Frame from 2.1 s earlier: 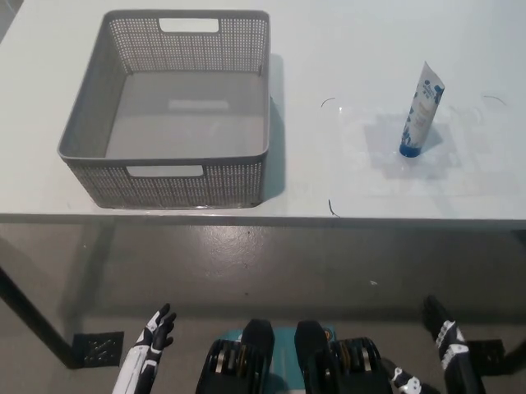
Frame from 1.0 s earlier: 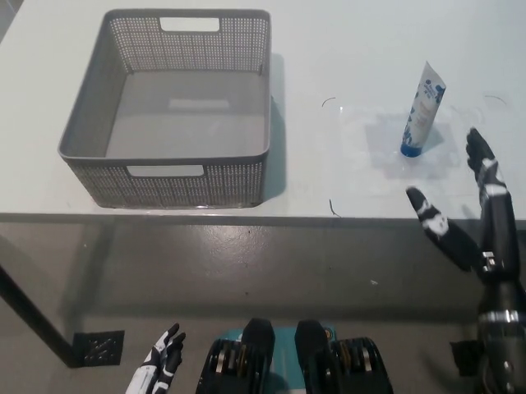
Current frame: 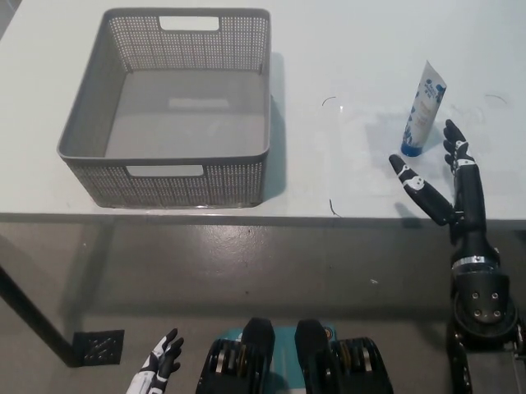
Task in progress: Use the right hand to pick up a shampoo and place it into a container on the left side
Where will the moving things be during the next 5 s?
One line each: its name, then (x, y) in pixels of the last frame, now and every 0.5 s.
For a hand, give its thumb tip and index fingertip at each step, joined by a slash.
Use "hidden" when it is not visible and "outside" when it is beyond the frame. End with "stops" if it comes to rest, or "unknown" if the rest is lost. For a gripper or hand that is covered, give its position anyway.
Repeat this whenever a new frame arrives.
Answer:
white shampoo tube with blue cap: (422, 112) (422, 112) (422, 112) (422, 112) (422, 112) (422, 112) (427, 115) (438, 121) (447, 100) (438, 45) (379, 11)
left robot hand: (182, 338)/(176, 329) (182, 340)/(175, 331) (181, 340)/(174, 330) (179, 340)/(172, 331) (177, 342)/(170, 333) (177, 342)/(169, 333) (177, 342)/(169, 333) (176, 343)/(169, 334) stops
right robot hand: (392, 156)/(449, 121) (399, 151)/(456, 119) (392, 136)/(443, 112) (393, 134)/(442, 114) (399, 118)/(444, 102) (396, 104)/(439, 89) (399, 110)/(425, 102) (414, 112)/(416, 95) (424, 87)/(429, 62) (415, 34)/(422, 14) (357, 2)/(367, 0)

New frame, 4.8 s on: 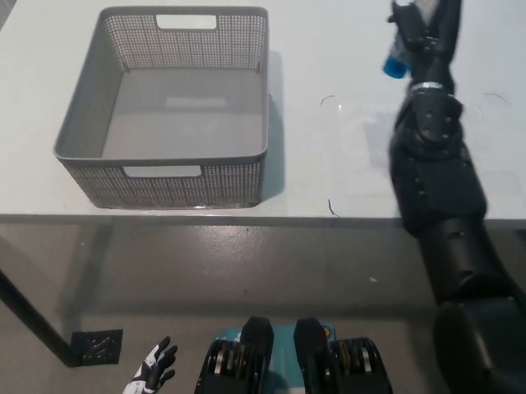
white shampoo tube with blue cap: (417, 16) (321, 4) (246, 24) (204, 68) (216, 149) stops
left robot hand: (176, 346)/(168, 337) (181, 346)/(174, 337) (198, 346)/(192, 337) (212, 337)/(207, 328) (218, 332)/(213, 323) (221, 329)/(216, 320) (222, 328)/(217, 319) (219, 332)/(214, 322) (203, 327)/(198, 317) (187, 321)/(180, 311) (180, 318)/(173, 309)
right robot hand: (394, 4)/(404, 0) (302, 0)/(312, 0) (221, 8)/(229, 0) (175, 51)/(181, 15) (172, 57)/(198, 34) (174, 16)/(221, 10) (251, 0)/(303, 0) (337, 49)/(400, 5) (377, 199)/(440, 132) (376, 318)/(425, 259) (374, 339)/(415, 289)

